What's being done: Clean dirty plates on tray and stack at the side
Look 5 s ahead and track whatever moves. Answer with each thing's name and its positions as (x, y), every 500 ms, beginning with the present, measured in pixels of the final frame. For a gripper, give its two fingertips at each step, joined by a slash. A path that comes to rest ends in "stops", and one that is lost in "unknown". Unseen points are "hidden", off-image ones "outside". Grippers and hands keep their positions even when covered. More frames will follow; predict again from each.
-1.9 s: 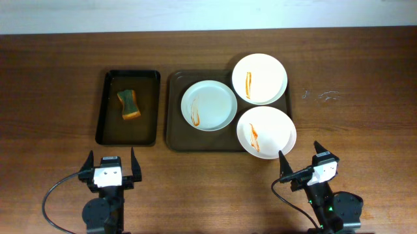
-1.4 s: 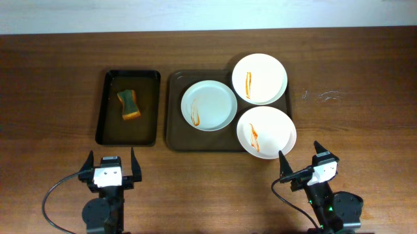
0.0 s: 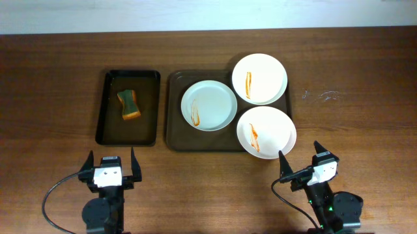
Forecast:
green and orange sponge: (129, 105) (129, 105) (129, 105) (129, 105) (129, 105) (129, 105) (129, 105) (130, 105) (131, 97) (130, 91) (154, 84)
robot's left gripper: (93, 152)/(129, 149) (92, 152)/(129, 149) (107, 144)/(143, 150) (130, 94)/(157, 100) (97, 55)/(131, 51) (104, 86)/(134, 80) (107, 92)/(136, 86) (126, 103)/(133, 101) (130, 90)/(130, 90) (130, 87)/(130, 87) (154, 80)/(154, 80)
robot's right gripper: (281, 152)/(313, 142) (281, 151)/(313, 142) (275, 135)/(304, 126) (259, 91)/(285, 87) (232, 77)/(249, 79) (229, 103)/(239, 105) (230, 104)/(230, 104) stops

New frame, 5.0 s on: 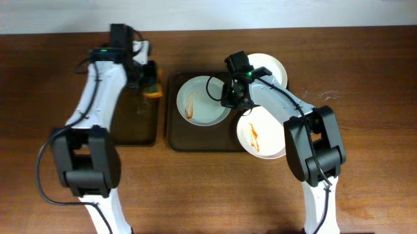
green and orange sponge: (154, 84) (185, 109) (190, 106) (192, 100) (196, 101) (179, 90) (139, 81) (106, 74) (98, 78) (104, 77) (139, 81)
pale blue plate: (204, 101) (200, 103) (200, 102) (199, 100) (199, 103) (198, 104) (198, 104) (182, 84) (140, 82) (153, 82) (199, 92)
robot's left gripper: (154, 80)/(154, 80) (190, 103)/(190, 103) (181, 92)/(181, 92) (197, 100)/(197, 100) (198, 106)/(198, 106) (180, 85)/(180, 85) (130, 73)/(130, 73) (101, 70)/(101, 70) (95, 74)/(95, 74) (96, 74)/(96, 74) (150, 68)/(150, 68)
robot's right gripper: (229, 104)/(230, 104) (225, 105)/(225, 105) (224, 104)/(224, 104) (225, 105)/(225, 105) (224, 106)/(224, 106) (224, 105)/(224, 105) (222, 105)/(223, 105) (205, 79)/(205, 79) (161, 80)/(161, 80) (164, 80)/(164, 80) (232, 97)/(232, 97)

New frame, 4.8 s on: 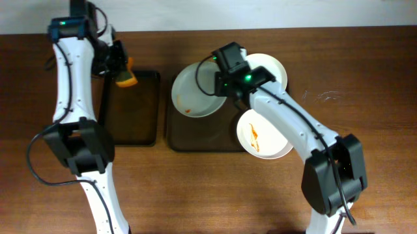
green and orange sponge: (126, 73) (164, 97) (193, 113) (201, 116) (194, 101) (183, 77) (145, 77) (111, 73) (89, 73) (102, 72) (125, 69)
pale blue plate: (199, 90) (199, 95) (198, 98) (197, 96) (197, 96) (196, 99) (197, 88) (172, 85) (145, 83) (176, 85) (210, 108)
robot's left gripper: (124, 69)/(124, 69) (185, 101)/(185, 101) (195, 109)/(195, 109) (198, 121)/(198, 121) (184, 97)/(184, 97) (180, 69)/(180, 69) (126, 67)/(126, 67) (116, 63)/(116, 63) (84, 68)/(84, 68) (98, 64)/(98, 64) (125, 61)/(125, 61)
robot's right gripper: (228, 83)/(228, 83) (223, 102)/(224, 102) (223, 102)/(224, 102) (224, 102)/(224, 102) (223, 103)/(223, 103) (223, 103)/(224, 103) (227, 81)/(227, 81) (196, 74)/(196, 74) (162, 77)/(163, 77) (188, 77)/(188, 77) (241, 88)/(249, 88)

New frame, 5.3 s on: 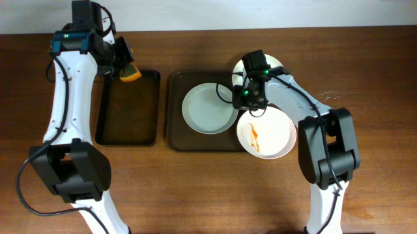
green and orange sponge: (130, 69) (133, 69) (146, 71) (164, 77) (165, 77) (165, 77) (165, 78) (167, 79) (175, 87) (194, 111) (197, 123)
pale blue plate: (210, 108) (233, 96) (298, 83) (332, 109) (336, 111) stops
pinkish white plate: (267, 133) (267, 133) (267, 133) (267, 133) (262, 134) (232, 127) (215, 119) (217, 114) (213, 112) (210, 114) (208, 116)
robot's left gripper: (126, 61)/(126, 61) (126, 61)/(126, 61) (162, 65)/(162, 65) (165, 69)/(165, 69) (165, 69)/(165, 69) (165, 69)/(165, 69) (165, 69)/(165, 69) (166, 71)/(166, 71) (172, 80)/(172, 80) (199, 107)/(199, 107) (198, 121)/(198, 121)
robot's right gripper: (234, 105)/(241, 106) (228, 107)/(228, 107) (352, 111)/(352, 111) (331, 115)/(338, 123) (285, 138)/(294, 140) (254, 130)/(254, 130) (238, 123)/(246, 126) (242, 124)/(242, 124) (239, 120)/(239, 120) stops

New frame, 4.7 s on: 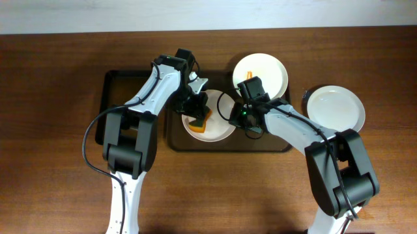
green and orange sponge: (199, 121) (195, 125) (194, 122) (196, 125) (194, 117) (195, 100) (195, 98) (194, 109) (198, 113) (182, 87) (167, 71)
pinkish white plate: (209, 116) (208, 116) (206, 115) (204, 111) (204, 102) (205, 99) (203, 103) (200, 109) (201, 107) (201, 105) (205, 104)
robot's left gripper: (203, 118)/(203, 118) (195, 122)/(195, 122) (185, 113)/(185, 113) (189, 120)/(189, 120) (188, 115)/(188, 115) (191, 96)/(191, 96) (208, 106)/(208, 106) (187, 113)/(187, 113) (189, 117)/(189, 117) (196, 88)/(196, 88) (158, 65)/(158, 65)
robot's right gripper: (237, 120)/(237, 120) (236, 120)/(236, 120) (234, 116)/(234, 116) (228, 108)/(229, 109) (228, 110)/(228, 111) (229, 110)/(229, 110) (229, 110)/(229, 110) (227, 112)/(227, 112) (227, 112)/(227, 112) (227, 111)/(227, 111) (223, 106)/(229, 108)

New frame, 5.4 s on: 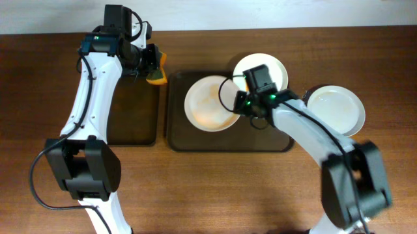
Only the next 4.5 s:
green and orange sponge: (157, 69) (157, 69) (157, 69) (157, 69) (157, 69) (158, 69) (161, 70) (171, 73) (187, 85) (215, 107)
pinkish white plate: (213, 103) (233, 70) (252, 82) (302, 100) (336, 110) stops
cream white plate: (260, 79) (260, 79) (260, 79) (260, 79) (249, 89) (226, 108) (215, 115) (213, 112) (212, 108) (215, 105)
robot's left gripper: (157, 65)/(157, 65) (156, 65)/(156, 65) (156, 65)/(156, 65) (156, 65)/(156, 65) (157, 65)/(157, 65) (157, 65)/(157, 65) (157, 65)/(157, 65) (157, 65)/(157, 65) (190, 82)/(190, 82) (212, 99)/(212, 99)
robot's right gripper: (241, 106)/(241, 106) (253, 81)/(253, 81) (246, 93)/(247, 93) (359, 118)/(367, 126) (269, 98)/(276, 104) (239, 127)/(247, 128) (221, 96)/(231, 88) (234, 117)/(234, 117) (234, 110)/(234, 110) (240, 103)/(240, 103)

